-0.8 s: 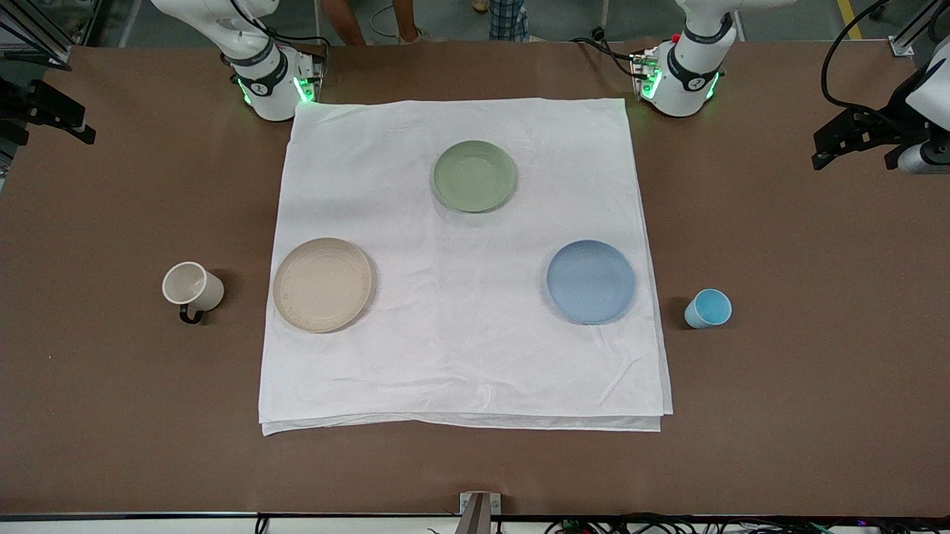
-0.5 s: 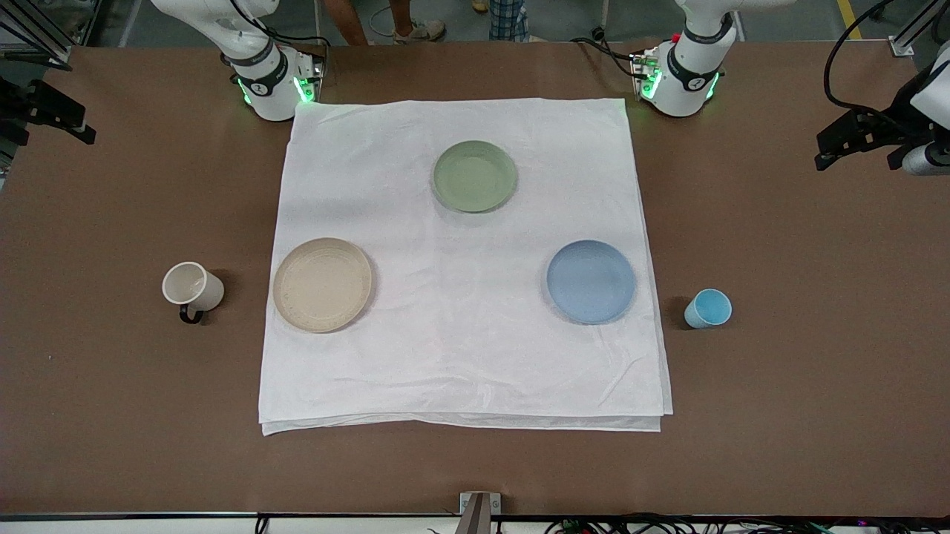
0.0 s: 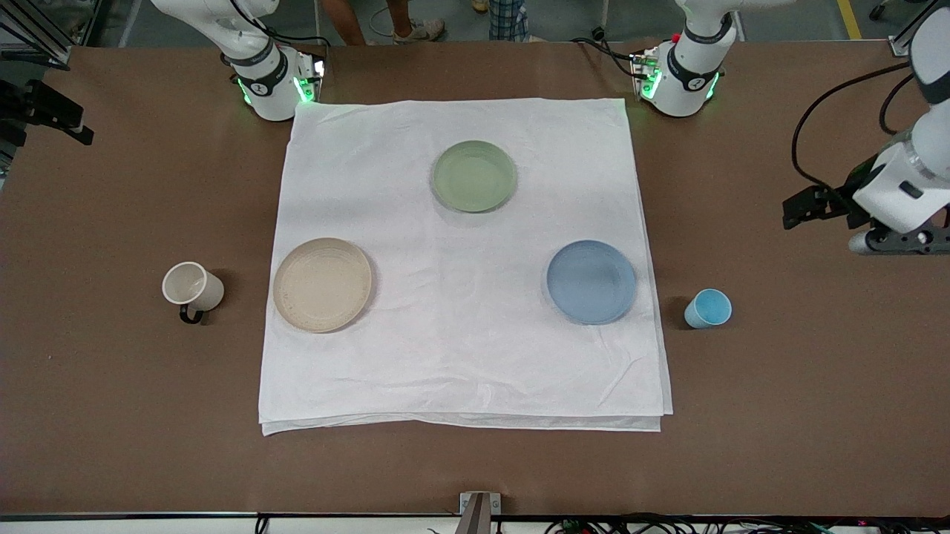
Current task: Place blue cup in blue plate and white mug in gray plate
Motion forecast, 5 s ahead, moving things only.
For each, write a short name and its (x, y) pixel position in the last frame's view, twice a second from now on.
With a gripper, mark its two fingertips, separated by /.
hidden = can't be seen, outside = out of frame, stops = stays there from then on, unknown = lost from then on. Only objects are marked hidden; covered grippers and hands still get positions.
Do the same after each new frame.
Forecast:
white mug with black handle: (193, 289) (193, 289) (193, 289) (193, 289) (199, 286) (252, 271) (298, 268) (310, 268) stops
blue cup: (708, 309) (708, 309) (708, 309) (708, 309) (707, 302) (646, 279) (601, 275) (591, 276) stops
robot's left gripper: (787, 224)/(846, 223) (745, 272)/(793, 268) (724, 304)/(756, 301) (717, 307)/(730, 305) (722, 303)/(724, 303) (656, 274)/(658, 273) (604, 269)/(606, 269) (605, 285)/(626, 275) (690, 279)/(740, 262) (780, 222)/(843, 213) (794, 161)/(858, 158)
robot's right gripper: (27, 141)/(89, 140) (79, 263)/(131, 264) (131, 320)/(173, 323) (171, 313)/(198, 316) (189, 310)/(195, 310) (225, 299)/(229, 299) (299, 285)/(303, 285) (295, 293)/(312, 295) (246, 296)/(291, 302) (92, 268)/(145, 267) (51, 249)/(107, 248)

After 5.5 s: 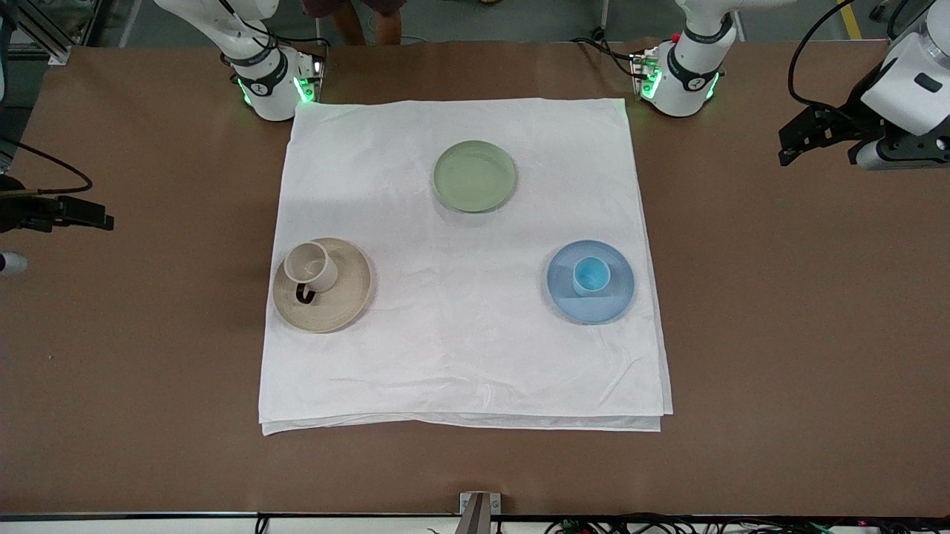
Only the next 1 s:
robot's right gripper: (54, 227)/(110, 224) (65, 188)/(122, 185) (38, 150)/(100, 147)

